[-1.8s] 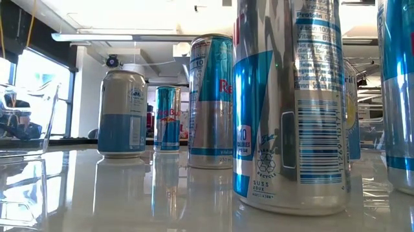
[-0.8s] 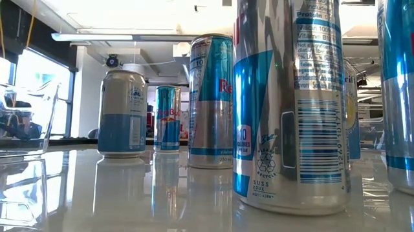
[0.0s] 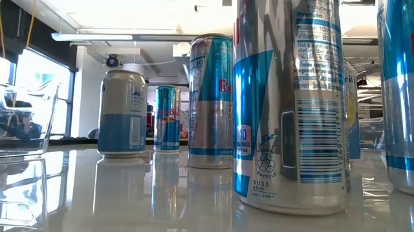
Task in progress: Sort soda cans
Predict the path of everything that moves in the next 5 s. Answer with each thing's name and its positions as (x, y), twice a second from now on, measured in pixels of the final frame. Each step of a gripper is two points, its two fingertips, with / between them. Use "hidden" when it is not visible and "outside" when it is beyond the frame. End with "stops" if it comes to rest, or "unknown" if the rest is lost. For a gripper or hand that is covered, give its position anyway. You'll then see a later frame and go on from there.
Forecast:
red Fanta can: hidden (63, 15) (30, 79) (31, 90) (31, 90) (31, 90) (32, 90) (34, 90) (40, 80) (54, 56) (66, 36)
robot's left gripper: outside outside outside outside outside outside (81, 11)/outside (63, 49)/outside (77, 64)/(44, 19) (92, 65)/(66, 35) outside
robot's right gripper: outside outside outside/(27, 47) outside/(34, 48) outside outside outside outside outside stops

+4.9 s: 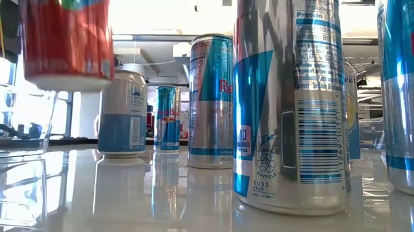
robot's left gripper: outside outside (7, 34)/outside outside outside (54, 68)/(31, 62) (50, 85)/(30, 82) (38, 98)/(27, 97) (5, 101)/(4, 101) outside (44, 71)/(32, 65)

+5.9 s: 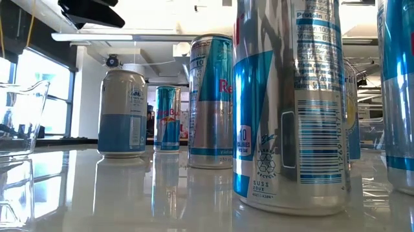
blue and silver Red Bull can: (400, 92) (400, 92) (401, 81) (409, 39) hidden hidden hidden hidden hidden hidden hidden
robot's left gripper: (125, 23)/(118, 5) (116, 17)/outside (117, 17)/outside (106, 26)/(98, 7) (105, 19)/(97, 0) (103, 18)/outside stops
robot's right gripper: outside outside/(407, 25) outside/(381, 90) outside outside outside outside outside outside outside outside

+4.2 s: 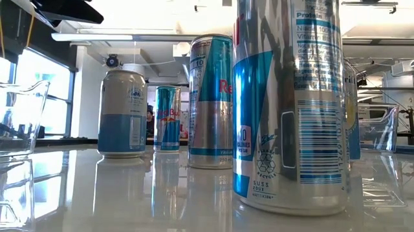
blue and silver Red Bull can: (290, 103) (290, 103) (290, 103) (290, 103) (339, 72) hidden hidden hidden hidden hidden hidden
robot's right gripper: outside outside outside outside/(245, 11) outside/(233, 45) outside outside outside outside outside outside

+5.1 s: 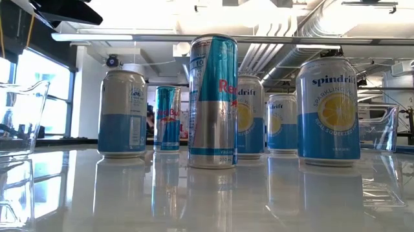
blue and silver Red Bull can: (213, 102) (213, 102) (240, 78) (256, 64) hidden hidden hidden hidden hidden hidden hidden
robot's right gripper: outside (191, 25)/(200, 47) (193, 70)/(202, 81) outside outside outside outside outside outside outside outside

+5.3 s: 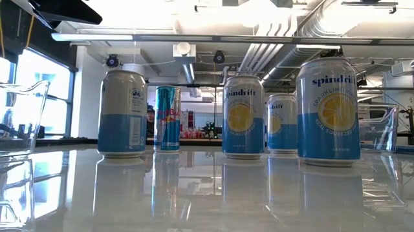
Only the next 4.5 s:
blue and silver Red Bull can: (167, 119) (167, 119) (167, 119) (167, 119) (167, 119) (168, 119) (170, 113) (210, 86) (280, 48) (296, 74)
robot's left gripper: (101, 19)/outside (101, 18)/outside (103, 14)/outside (129, 13)/outside (168, 60)/(168, 52) (170, 93)/(169, 94) (172, 106)/(173, 107) (192, 11)/outside outside (288, 36)/(300, 4)

